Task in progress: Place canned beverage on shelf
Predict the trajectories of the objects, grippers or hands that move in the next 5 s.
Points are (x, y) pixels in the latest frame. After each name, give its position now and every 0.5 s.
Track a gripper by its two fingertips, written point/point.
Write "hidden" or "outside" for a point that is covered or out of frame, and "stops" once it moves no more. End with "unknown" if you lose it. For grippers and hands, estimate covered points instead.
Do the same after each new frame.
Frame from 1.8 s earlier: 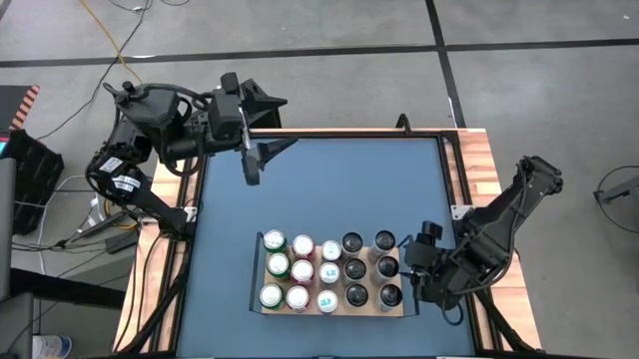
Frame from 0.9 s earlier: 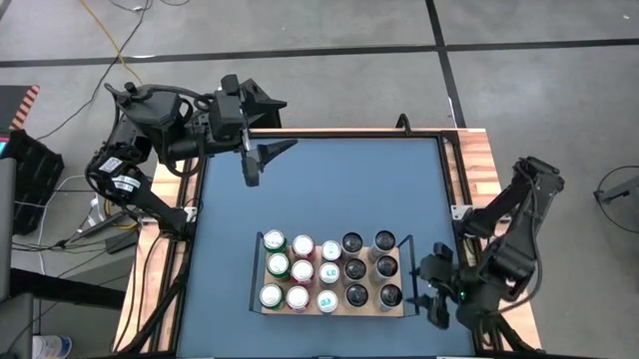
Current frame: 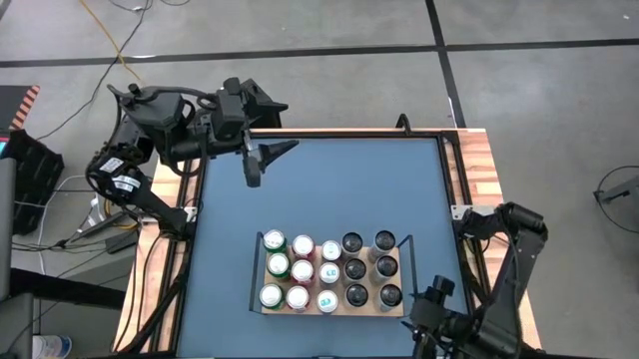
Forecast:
robot's left gripper: (289, 106)/(300, 139) (289, 109)/(300, 142) (289, 110)/(300, 142) (289, 110)/(299, 143) (289, 112)/(299, 144) (289, 115)/(299, 147) (289, 115)/(299, 147) (289, 124)/(298, 154) (288, 127)/(297, 157) stops
robot's right gripper: (403, 319)/(410, 295) (391, 305)/(399, 282) (388, 302)/(397, 279) (394, 310)/(403, 287) (391, 306)/(400, 283) (393, 307)/(400, 284) (395, 306)/(401, 282) (407, 322)/(415, 299) (399, 317)/(399, 316) (396, 302)/(396, 302) (401, 297)/(401, 297)

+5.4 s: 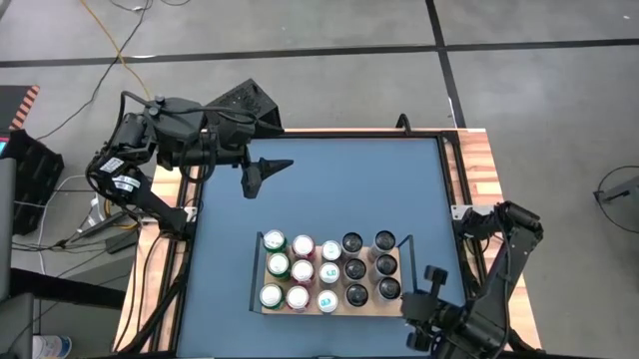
robot's left gripper: (286, 131)/(295, 160) (286, 131)/(295, 160) (287, 132)/(295, 160) (286, 144)/(287, 177) (283, 193)/(264, 231) (313, 236)/(302, 277) (253, 206)/(240, 236) (215, 186)/(199, 211) (211, 189)/(196, 212) (219, 190)/(209, 213) (231, 195)/(228, 215)
robot's right gripper: (404, 295)/(404, 295) (401, 291)/(401, 291) (401, 295)/(401, 295) (419, 241)/(419, 241) (455, 190)/(455, 190) (445, 224)/(445, 224) (440, 196)/(440, 196) (478, 193)/(478, 193) (440, 218)/(440, 218) (418, 208)/(418, 208) (414, 202)/(414, 202)

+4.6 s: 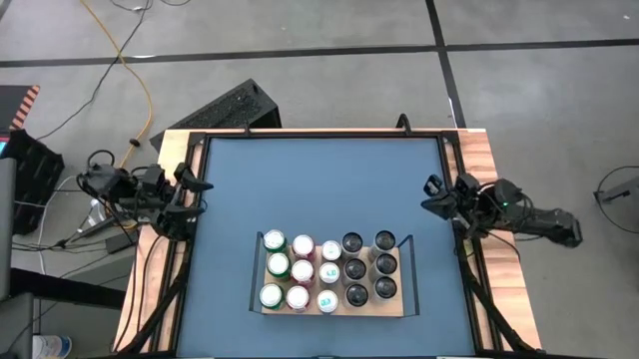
robot's left gripper: (216, 188)/(207, 210) (239, 205)/(237, 224) (249, 217)/(245, 235) (246, 229)/(237, 250) (247, 237)/(237, 259) (249, 227)/(241, 250) (252, 218)/(244, 240) (252, 212)/(246, 234) (253, 210)/(249, 228) stops
robot's right gripper: (423, 203)/(423, 203) (415, 201)/(415, 201) (402, 205)/(402, 205) (402, 208)/(402, 208) (406, 228)/(406, 228) (410, 236)/(410, 236) stops

